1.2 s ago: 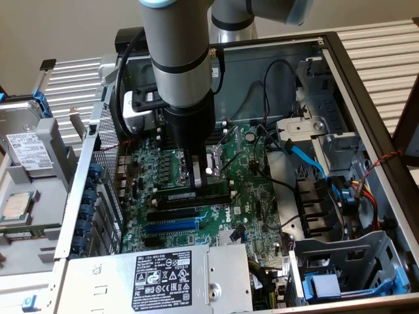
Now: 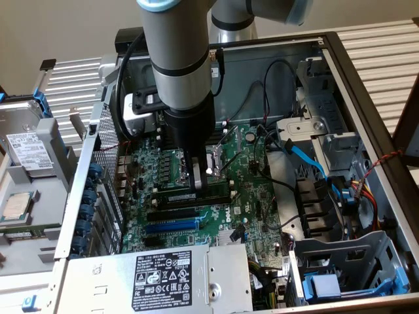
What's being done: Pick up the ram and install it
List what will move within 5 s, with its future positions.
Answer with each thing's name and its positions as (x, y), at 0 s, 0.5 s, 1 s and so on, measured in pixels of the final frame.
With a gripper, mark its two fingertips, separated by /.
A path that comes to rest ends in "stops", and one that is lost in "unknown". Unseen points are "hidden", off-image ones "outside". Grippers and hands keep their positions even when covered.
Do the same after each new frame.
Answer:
black two-finger gripper: (201, 195)/(200, 191) (201, 196)/(200, 189) (200, 195)/(199, 187) (199, 191)/(198, 182) (199, 188)/(197, 180) (198, 187)/(197, 179) (198, 187)/(197, 179) (198, 187)/(197, 179) (198, 186)/(197, 180) (196, 185)/(196, 181) (195, 186)/(194, 182)

